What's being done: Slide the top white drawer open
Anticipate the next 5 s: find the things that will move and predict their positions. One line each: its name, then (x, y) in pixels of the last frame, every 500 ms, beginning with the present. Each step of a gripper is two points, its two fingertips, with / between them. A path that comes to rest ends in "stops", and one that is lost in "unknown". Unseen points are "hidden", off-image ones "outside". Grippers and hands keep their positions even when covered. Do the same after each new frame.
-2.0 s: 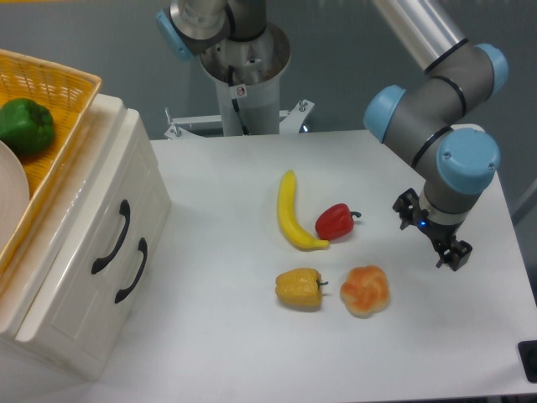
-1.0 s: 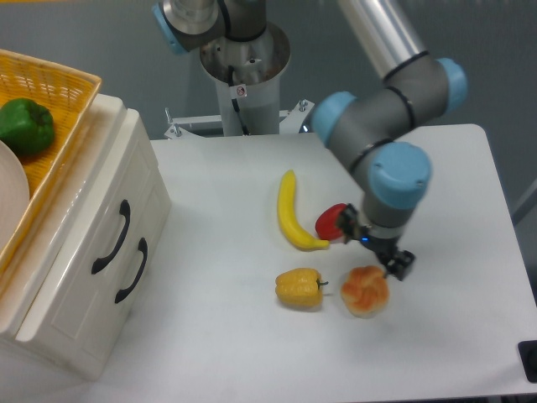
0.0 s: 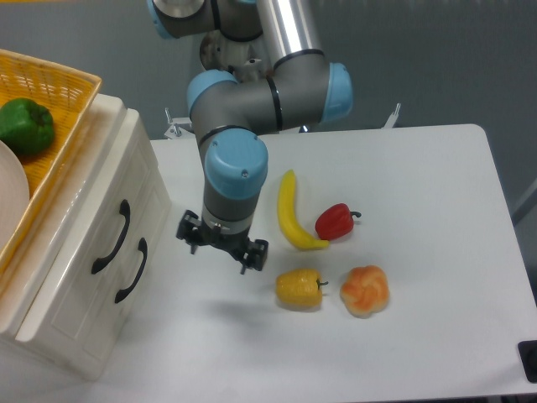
top white drawer: (44, 227) (44, 227) (44, 227) (44, 227) (44, 227) (44, 227) (44, 227) (44, 227) (48, 228) (55, 229) (62, 231)
gripper: (240, 268)/(194, 250) (208, 255)/(159, 239) (180, 249)/(130, 232) (176, 243)/(125, 226) (171, 249)/(121, 232) (168, 252)/(118, 235) (166, 254)/(117, 237) (169, 257)/(120, 240) (174, 260)/(125, 243) (178, 262)/(129, 245) (188, 264)/(139, 248)

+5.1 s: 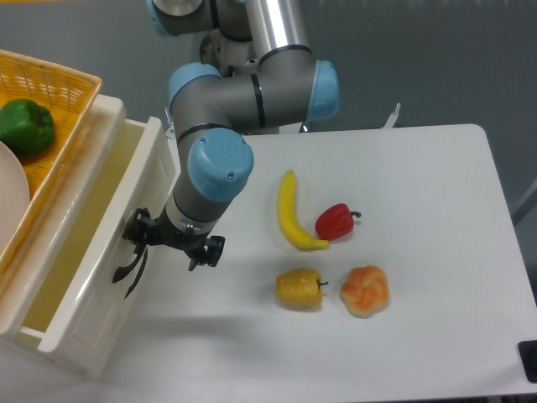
top white drawer: (64, 232) (74, 234) (85, 237) (97, 240) (106, 242) (118, 245) stops
gripper: (190, 264)/(141, 249) (201, 267)/(151, 253) (213, 270)/(163, 257) (225, 271)/(175, 258) (234, 272)/(185, 259) (245, 275)/(196, 264) (256, 274)/(207, 262) (252, 272)/(204, 261) (247, 274)/(198, 263) (256, 271)/(207, 260) (321, 280)/(271, 267)

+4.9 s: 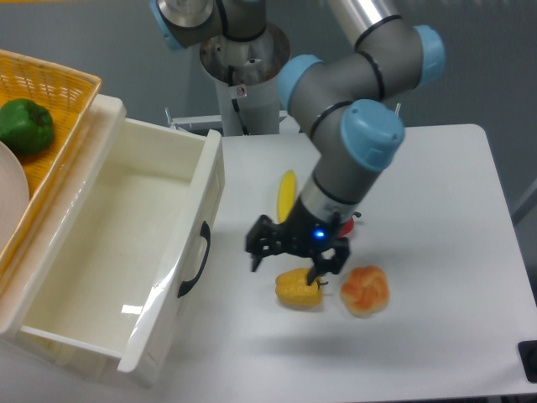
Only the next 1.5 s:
gripper: (306, 280)/(255, 269) (370, 280)/(322, 259) (408, 295)/(365, 267) (418, 299)/(377, 269)

